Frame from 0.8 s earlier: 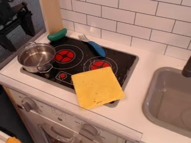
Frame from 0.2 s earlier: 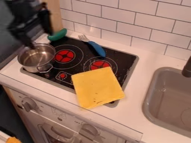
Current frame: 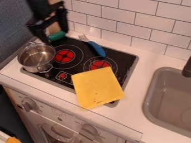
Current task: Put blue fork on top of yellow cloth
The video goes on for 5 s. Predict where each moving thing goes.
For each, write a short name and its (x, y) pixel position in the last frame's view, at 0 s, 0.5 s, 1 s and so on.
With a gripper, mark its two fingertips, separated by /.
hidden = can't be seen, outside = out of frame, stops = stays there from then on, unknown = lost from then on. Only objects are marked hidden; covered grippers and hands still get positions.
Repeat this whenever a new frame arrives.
blue-handled fork: (93, 46) (93, 46) (93, 46) (94, 46) (93, 46) (92, 42) (90, 30) (92, 51) (93, 73) (95, 85) (97, 86)
black robot gripper: (48, 44)/(66, 32) (73, 45)/(92, 37) (87, 49)/(105, 43) (92, 51)/(104, 46) (92, 52)/(100, 47) (90, 47)/(99, 43) (88, 36)/(96, 30) (89, 58)/(98, 52) (90, 80)/(100, 74) (93, 92)/(103, 86) (91, 93)/(109, 83)

